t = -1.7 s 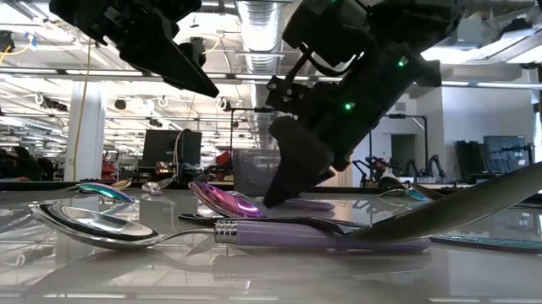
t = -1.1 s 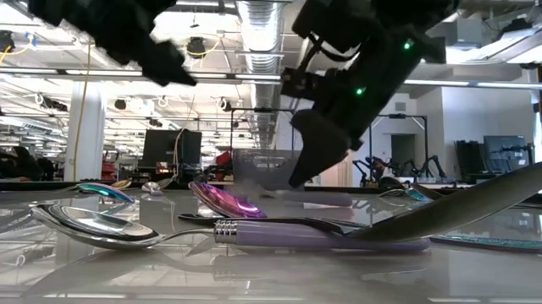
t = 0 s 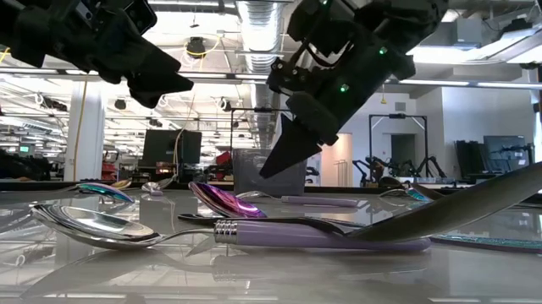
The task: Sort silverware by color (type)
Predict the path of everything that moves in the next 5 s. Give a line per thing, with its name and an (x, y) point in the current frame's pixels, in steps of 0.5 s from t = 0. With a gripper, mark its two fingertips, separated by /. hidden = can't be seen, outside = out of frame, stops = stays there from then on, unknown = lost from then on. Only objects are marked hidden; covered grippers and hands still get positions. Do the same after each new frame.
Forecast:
lavender-handled spoon: (296, 199) (296, 199) (294, 185) (289, 151) (284, 116) hidden hidden hidden hidden hidden hidden
robot's left gripper: (193, 83)/(182, 67) (197, 87)/(189, 73) (196, 87)/(186, 70) (196, 87)/(186, 70) (195, 86)/(185, 69) (191, 81)/(176, 65) (188, 79)/(171, 60) (190, 79)/(175, 57) stops
robot's right gripper: (261, 176)/(268, 173) (263, 178)/(270, 175) (260, 214)/(268, 207) (267, 209)/(267, 208) (266, 112)/(266, 112) outside outside outside outside outside outside

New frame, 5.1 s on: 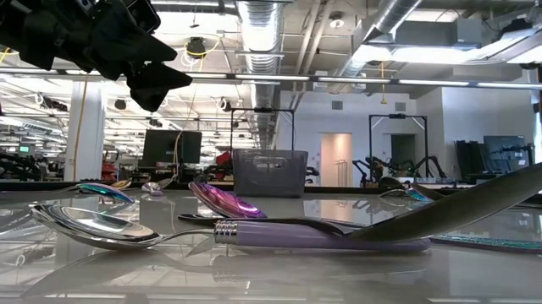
dark metal spoon: (444, 196) (444, 196) (444, 196) (444, 196) (444, 196) (444, 196) (429, 178) (391, 135) (354, 91) (301, 66) (265, 110)
robot's left gripper: (191, 78)/(178, 55) (191, 80)/(177, 58) (192, 84)/(182, 63) (195, 91)/(189, 69) (196, 94)/(191, 75) (195, 95)/(190, 76) (193, 99)/(188, 81) (194, 98)/(189, 80) (196, 94)/(191, 74) (194, 92)/(187, 74) (188, 102)/(178, 88)
robot's right gripper: outside outside outside/(540, 63) (514, 70)/(478, 80) (482, 145)/(462, 148) (475, 193)/(462, 190) (488, 217)/(477, 212) (455, 201)/(454, 200) (352, 91)/(351, 92) (286, 53)/(286, 54) (257, 111)/(257, 112)

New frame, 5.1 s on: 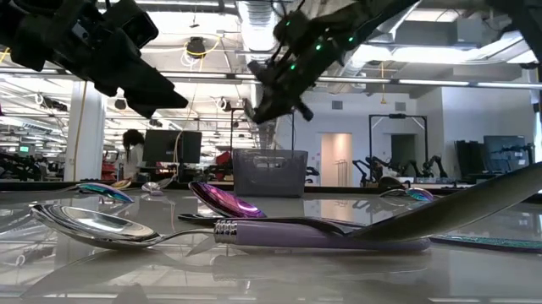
dark metal spoon: (260, 121) (268, 139) (268, 140) hidden hidden hidden hidden hidden hidden hidden hidden
robot's left gripper: (187, 102)/(176, 88) (185, 99)/(171, 85) (185, 99)/(171, 84) (185, 99)/(171, 84) (184, 101)/(169, 87) (202, 48)/(186, 36) (193, 79)/(179, 59) (130, 126)/(115, 99) (75, 170)/(63, 163) (68, 195)/(53, 190) (70, 199)/(53, 199)
robot's right gripper: (254, 120)/(255, 121) (266, 143)/(267, 143) (268, 146)/(269, 146) (267, 145)/(271, 146) (285, 117)/(288, 118) (379, 95)/(381, 95) (393, 128)/(395, 131) (372, 148)/(374, 150) (367, 147)/(369, 149) (358, 143)/(361, 144) (354, 137)/(356, 139)

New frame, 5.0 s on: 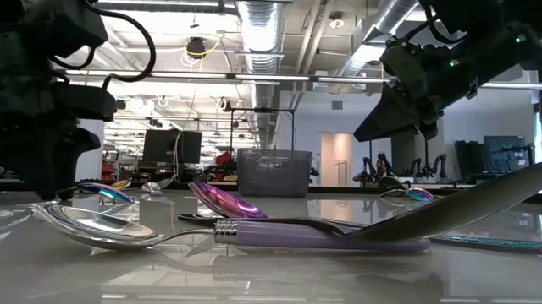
iridescent spoon with teal handle: (68, 193) (85, 164) (113, 116) (117, 64) hidden hidden hidden hidden hidden hidden hidden
robot's left gripper: (70, 199)/(53, 199) (80, 184)/(79, 184) (130, 118)/(129, 118) (125, 48)/(124, 48) outside outside outside outside outside outside outside
robot's right gripper: (354, 137)/(356, 139) (349, 129)/(352, 132) (348, 122)/(350, 125) (348, 122)/(351, 125) (347, 122)/(350, 125) (344, 118)/(347, 123) (349, 112)/(352, 118) stops

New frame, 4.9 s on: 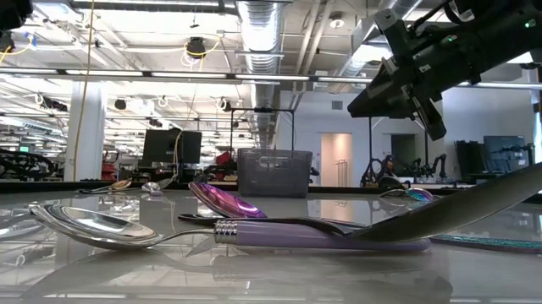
robot's left gripper: outside outside outside outside outside outside outside (237, 109)/(239, 109) (177, 147)/(181, 148) (137, 164)/(140, 165) (137, 166)/(141, 167)
robot's right gripper: (347, 109)/(350, 114) (348, 109)/(351, 114) (348, 109)/(351, 114) (348, 109)/(351, 114) (348, 109)/(351, 114) (350, 108)/(352, 114) (368, 104)/(368, 109) (377, 109)/(374, 113) (379, 90)/(377, 93) (394, 103)/(391, 106) (394, 102)/(392, 105)

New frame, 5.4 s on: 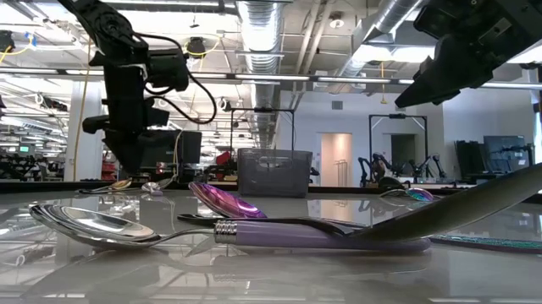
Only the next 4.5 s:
silver spoon: (137, 187) (137, 187) (137, 187) (137, 187) (137, 187) (137, 187) (140, 170) (176, 141) (213, 112) (235, 95)
robot's left gripper: (134, 172)/(137, 173) (135, 169)/(144, 173) (131, 173)/(142, 176) (126, 181)/(138, 184) (119, 192)/(131, 194) (127, 193)/(128, 193) (133, 174)/(133, 174) (166, 155)/(167, 155) (233, 98)/(234, 97) (252, 99)/(252, 99)

